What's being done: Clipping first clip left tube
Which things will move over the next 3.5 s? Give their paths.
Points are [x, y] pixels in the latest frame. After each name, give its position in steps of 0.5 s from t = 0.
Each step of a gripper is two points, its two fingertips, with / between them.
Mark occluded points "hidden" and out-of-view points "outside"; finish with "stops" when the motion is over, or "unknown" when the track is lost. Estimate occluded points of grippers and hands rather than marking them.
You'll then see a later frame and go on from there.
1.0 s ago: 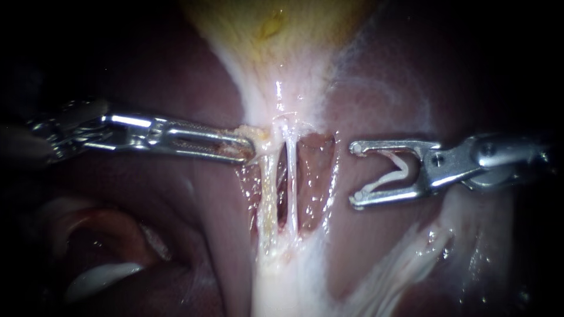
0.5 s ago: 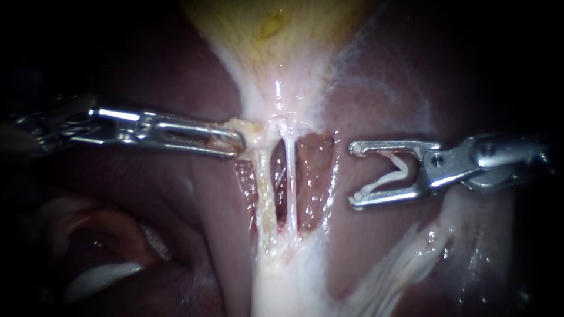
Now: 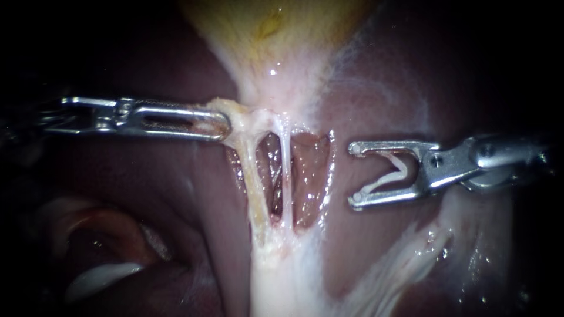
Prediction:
white surgical clip: [384, 172] [352, 183] [321, 195] [293, 204] [277, 210] [268, 217] [256, 224] [249, 227]
right gripper: [351, 149]/[352, 203] [322, 160]/[321, 213] [293, 172]/[290, 222] [269, 181]/[264, 229] [256, 187]/[251, 235] [245, 195]/[241, 242] [230, 204]/[230, 249] [222, 210]/[223, 253]

